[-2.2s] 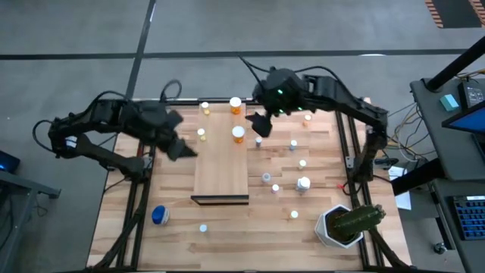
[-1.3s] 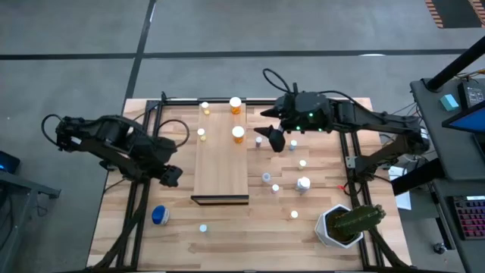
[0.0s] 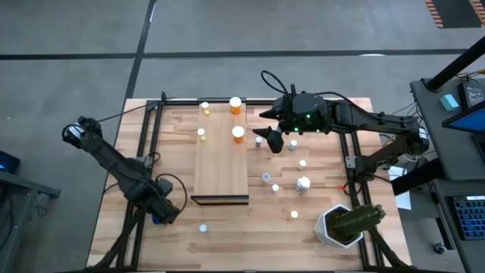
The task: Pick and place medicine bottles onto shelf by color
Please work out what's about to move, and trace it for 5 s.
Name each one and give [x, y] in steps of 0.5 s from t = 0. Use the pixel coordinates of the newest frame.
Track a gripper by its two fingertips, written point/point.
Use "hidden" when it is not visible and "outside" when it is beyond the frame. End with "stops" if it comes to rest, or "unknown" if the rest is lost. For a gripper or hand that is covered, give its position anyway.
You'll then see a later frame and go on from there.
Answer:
large white bottle with blue cap: [161, 215] [161, 215] [154, 232] [158, 243] [201, 188] [214, 167] [209, 161] [206, 158] stops
robot's left gripper: [152, 208]/[165, 216] [155, 210]/[164, 216] [154, 225]/[159, 232] [159, 230]/[160, 237] [197, 176]/[197, 184] [213, 155]/[213, 164] [203, 153]/[203, 162] [203, 149]/[202, 158] [204, 149]/[203, 160] [205, 146]/[203, 160] [203, 135]/[202, 151]

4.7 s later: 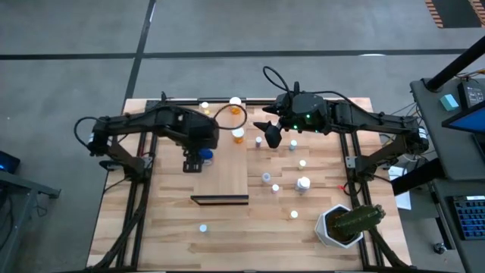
robot's left gripper: [204, 143]/[203, 158] [203, 124]/[203, 141] [193, 138]/[193, 152] [193, 143]/[193, 145] [198, 147]/[198, 147] [198, 158]/[198, 158] [198, 169]/[198, 169] [200, 164]/[200, 164] [195, 157]/[195, 157] [195, 174]/[195, 174] [203, 174]/[203, 174]
robot's right gripper: [254, 123]/[262, 110] [262, 123]/[273, 121] [244, 136]/[251, 130] [220, 146]/[222, 141] [215, 158]/[215, 158] [215, 149]/[215, 149] [221, 166]/[221, 166] [215, 162]/[215, 162] [214, 157]/[214, 157] [216, 167]/[217, 167] [211, 159]/[211, 159]

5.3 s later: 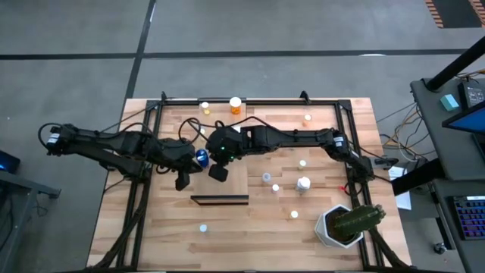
small blue bottle with white cap: [293, 145] [293, 145] [293, 145] [293, 145] [293, 145] [293, 145] [293, 145] [283, 145] [262, 144] hidden hidden
robot's left gripper: [202, 170]/[202, 170] [195, 168]/[195, 168] [193, 162]/[193, 162] [190, 153]/[190, 153] [193, 151]/[193, 151] [193, 150]/[193, 150] [194, 150]/[194, 150] [195, 150]/[195, 150] [195, 149]/[195, 149] [196, 147]/[196, 147] [196, 145]/[196, 145]
robot's right gripper: [211, 158]/[211, 158] [208, 160]/[208, 160] [225, 143]/[225, 143] [268, 119]/[268, 119] [288, 135]/[292, 135] [288, 142]/[297, 141] [289, 144]/[296, 144] [288, 142]/[293, 141] [263, 137]/[266, 134] [242, 155]/[244, 150] [229, 148]/[231, 144]

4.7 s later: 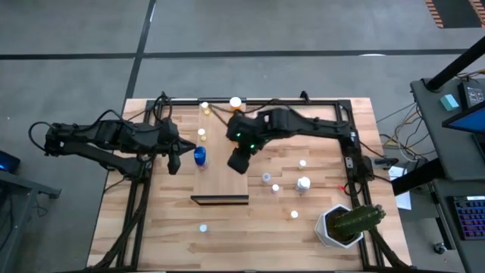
robot's left gripper: [196, 146]/[196, 146] [196, 145]/[196, 145] [196, 145]/[196, 145] [196, 144]/[196, 144] [195, 144]/[195, 144] [195, 144]/[195, 144] [195, 144]/[195, 144] [196, 141]/[196, 141] [193, 128]/[193, 128] stops
robot's right gripper: [235, 158]/[237, 153] [227, 153]/[229, 148] [225, 156]/[228, 152] [223, 159]/[228, 149] [237, 151]/[239, 144] [231, 159]/[231, 159] [228, 158]/[228, 158] [238, 130]/[238, 130] [283, 102]/[283, 102] [293, 111]/[298, 110] [300, 116]/[311, 114]

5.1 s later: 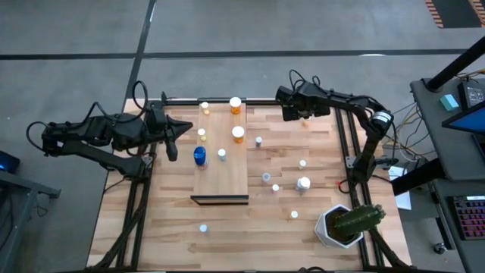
small orange bottle with white cap: [307, 121] [307, 121] [306, 121] [291, 116] [276, 110] [263, 109] [254, 113] [244, 117] stops
robot's right gripper: [301, 115]/[312, 113] [301, 118]/[311, 117] [302, 119]/[309, 119] [303, 117]/[306, 116] [274, 101]/[277, 100] [254, 111]/[256, 109] [244, 115]/[245, 112] [242, 119]/[244, 116] [241, 120]/[243, 115] [239, 117]/[242, 110] [250, 116]/[250, 114]

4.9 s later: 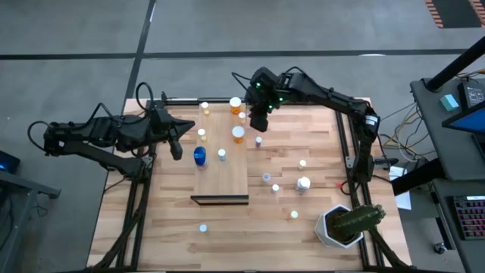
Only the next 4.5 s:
robot's right gripper: [249, 116]/[250, 112] [245, 118]/[245, 117] [244, 120]/[245, 119] [245, 120]/[245, 120] [254, 123]/[254, 123] [266, 139]/[267, 135] [259, 146]/[263, 136] [257, 146]/[260, 137] stops

